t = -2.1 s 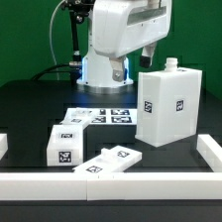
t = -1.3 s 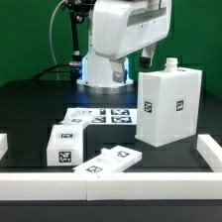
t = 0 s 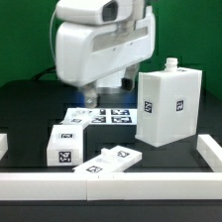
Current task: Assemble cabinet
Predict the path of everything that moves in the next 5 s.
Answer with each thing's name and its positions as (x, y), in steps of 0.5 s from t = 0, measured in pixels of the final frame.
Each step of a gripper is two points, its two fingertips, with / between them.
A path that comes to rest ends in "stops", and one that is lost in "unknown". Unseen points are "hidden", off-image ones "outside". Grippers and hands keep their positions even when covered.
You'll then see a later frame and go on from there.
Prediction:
white cabinet door with handle: (108, 162) (108, 162) (108, 162) (107, 162) (102, 160) (100, 157) (102, 155) (102, 155) (102, 155) (102, 155) (101, 156)
gripper: (91, 109)/(121, 94) (84, 145)/(117, 125) (83, 153)/(117, 132) (85, 175)/(118, 153) (88, 175)/(120, 155) (99, 169)/(110, 162) (104, 164)/(104, 164) (105, 135)/(106, 134) (104, 137)/(109, 129) (100, 147)/(107, 135) (95, 159)/(101, 149)

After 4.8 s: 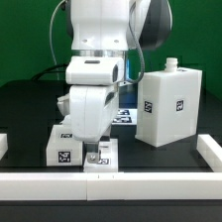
white cabinet door with handle: (102, 155) (100, 158) (86, 146) (52, 117) (48, 111) (41, 109) (27, 110) (23, 113) (25, 123) (26, 130) (26, 130)
gripper: (93, 161)/(102, 146) (96, 156)/(99, 152) (99, 138)/(99, 137) (50, 102)/(51, 101) (46, 104)/(47, 103) (37, 103)/(39, 102) (24, 104)/(25, 103) (18, 104)/(19, 103) (21, 118)/(23, 117) (20, 117)/(28, 110) (41, 83)/(63, 75)

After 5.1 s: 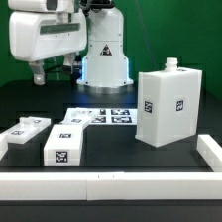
gripper: (41, 84)/(63, 76) (47, 80)/(72, 73) (60, 69)/(93, 62) (73, 62)/(108, 57) (91, 47)/(128, 43) (117, 47)/(155, 45) (129, 50)/(169, 49) (148, 54)/(191, 54) (144, 59)/(187, 60) (151, 69)/(188, 69) (164, 69)/(175, 69)

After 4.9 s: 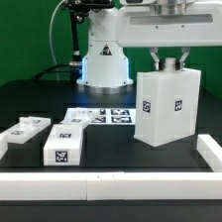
white cabinet body with threaded peg: (166, 105) (162, 102) (165, 105) (167, 107) (169, 105) (168, 105) (160, 108) (152, 111) (147, 119) (145, 123) (145, 124)
gripper: (164, 69)/(176, 69) (162, 66)/(173, 66) (164, 67)/(174, 66) (169, 64)/(176, 62) (163, 64)/(168, 60) (167, 62)/(169, 59) (153, 65)/(150, 63) (160, 66)/(154, 64) (158, 72)/(152, 70) (158, 77)/(150, 75) (163, 80)/(141, 72)

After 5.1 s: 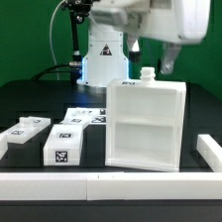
gripper: (162, 73)/(136, 64) (150, 58)/(137, 51) (132, 54)/(156, 48) (124, 56)/(168, 51) (124, 63)/(180, 60) (128, 63)/(183, 62) (130, 65)/(184, 64) (128, 66)/(181, 62) (131, 72)/(183, 65) (129, 79)/(180, 72) (120, 76)/(171, 71)

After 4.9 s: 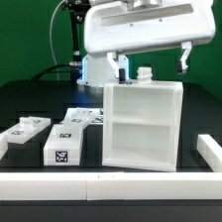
white cabinet body with threaded peg: (142, 124) (142, 123) (142, 123) (142, 123) (142, 123) (142, 123) (142, 123) (142, 123) (145, 123) (153, 110) (166, 103)
gripper: (126, 79)/(176, 73) (115, 63)/(168, 57) (117, 62)/(171, 56) (111, 71)/(165, 67) (116, 70)/(168, 69) (120, 68)/(171, 68) (119, 76)/(169, 77) (129, 78)/(160, 78) (138, 78)/(151, 78) (148, 65)/(162, 65) (149, 53)/(163, 52)

